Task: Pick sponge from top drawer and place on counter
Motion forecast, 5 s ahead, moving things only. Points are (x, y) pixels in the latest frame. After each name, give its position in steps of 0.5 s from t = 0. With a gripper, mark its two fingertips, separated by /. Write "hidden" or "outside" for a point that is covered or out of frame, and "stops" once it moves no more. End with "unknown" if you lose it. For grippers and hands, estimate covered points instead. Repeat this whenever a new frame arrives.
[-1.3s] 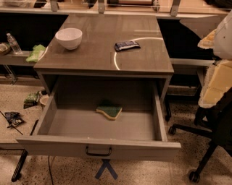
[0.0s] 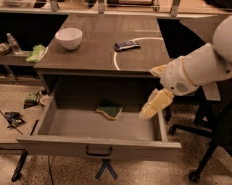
green and yellow sponge: (109, 111) (109, 111) (109, 111) (109, 111) (109, 111) (109, 111) (106, 113) (105, 113) (105, 113) (114, 99) (123, 82)
robot gripper with yellow fingers: (142, 116)/(151, 71) (120, 112)/(136, 72) (104, 114)/(123, 79) (103, 116)/(122, 83) (100, 119)/(120, 90) (99, 120)/(117, 96) (101, 115)/(108, 103) (100, 114)/(107, 104) (100, 114)/(107, 104) (110, 102)/(117, 90) (119, 85)/(127, 73)

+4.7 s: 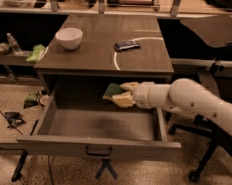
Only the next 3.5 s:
green and yellow sponge: (117, 95) (122, 82) (117, 71) (111, 59) (106, 53) (105, 52) (104, 55) (103, 57)
robot gripper with yellow fingers: (113, 98)/(121, 86) (118, 84)/(126, 72) (113, 73)/(120, 61) (107, 61)/(113, 49) (102, 54)/(108, 43) (101, 54)/(107, 42) (104, 57)/(119, 34) (108, 59)/(131, 25)

